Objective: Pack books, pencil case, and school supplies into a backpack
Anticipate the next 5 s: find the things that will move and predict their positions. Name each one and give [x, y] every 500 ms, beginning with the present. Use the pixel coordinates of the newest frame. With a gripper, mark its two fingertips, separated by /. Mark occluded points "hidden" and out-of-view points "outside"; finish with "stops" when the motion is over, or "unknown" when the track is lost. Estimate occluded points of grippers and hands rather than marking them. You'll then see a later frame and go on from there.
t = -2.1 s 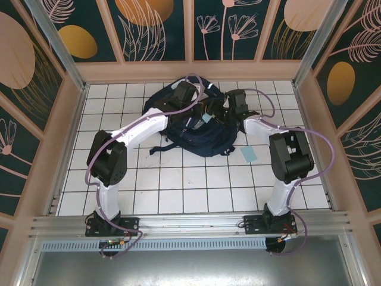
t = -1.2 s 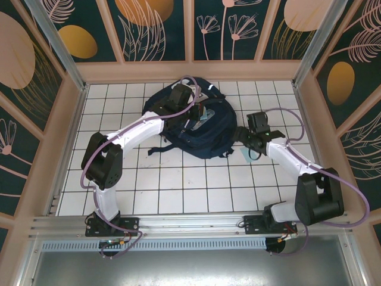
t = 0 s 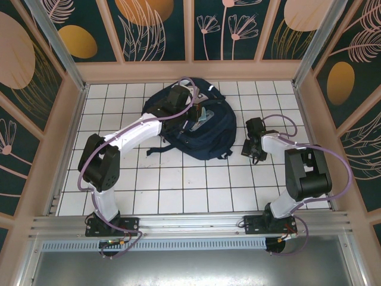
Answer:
left gripper: [200, 108]/[200, 111] [200, 108]/[200, 111] [200, 108]/[200, 111] [200, 107]/[200, 110] [201, 106]/[201, 109] [202, 103]/[202, 107] [204, 97]/[205, 102] [176, 100]/[179, 105] [166, 113]/[169, 118] [173, 126]/[175, 130] [175, 127]/[178, 132]
right gripper: [247, 145]/[244, 155] [248, 145]/[246, 151] [238, 136]/[236, 142] [226, 127]/[225, 132] [214, 118]/[215, 123] [204, 114]/[204, 121] [196, 120]/[195, 128] [178, 133]/[176, 139] [173, 134]/[171, 139] [185, 133]/[183, 138] [191, 135]/[190, 140]

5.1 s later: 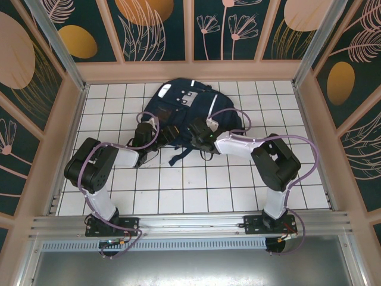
navy backpack: [191, 114] [193, 113] [197, 115] [198, 119] [195, 120] [194, 120] [195, 120] [196, 121] [184, 123] [173, 118] [171, 117]
left gripper: [176, 127]/[178, 132] [172, 123]/[175, 127] [170, 112]/[172, 116] [168, 102]/[171, 107] [169, 114]/[171, 120] [172, 125]/[174, 130] [169, 123]/[171, 128] [163, 118]/[165, 123] [167, 104]/[170, 110] [159, 112]/[156, 127] [156, 128]/[144, 154]
right gripper: [192, 136]/[191, 141] [210, 131]/[209, 136] [209, 130]/[208, 136] [187, 130]/[186, 138] [178, 127]/[178, 134] [179, 130]/[179, 136] [193, 133]/[193, 138] [221, 127]/[220, 133] [196, 137]/[196, 143] [174, 133]/[173, 138] [171, 133]/[171, 139]

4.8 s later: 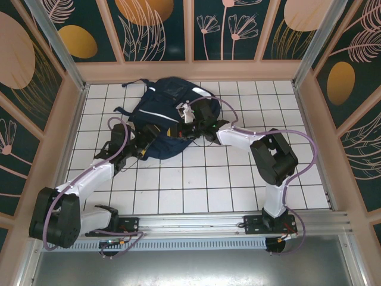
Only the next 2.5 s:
left gripper: [156, 127]/[145, 154] [155, 128]/[142, 154] [156, 123]/[153, 135] [145, 111]/[147, 120] [129, 115]/[116, 127] [116, 128]/[87, 142]
right gripper: [169, 129]/[168, 135] [175, 138]/[176, 144] [184, 129]/[185, 135] [217, 117]/[216, 125] [246, 119]/[243, 129] [259, 127]/[255, 137]

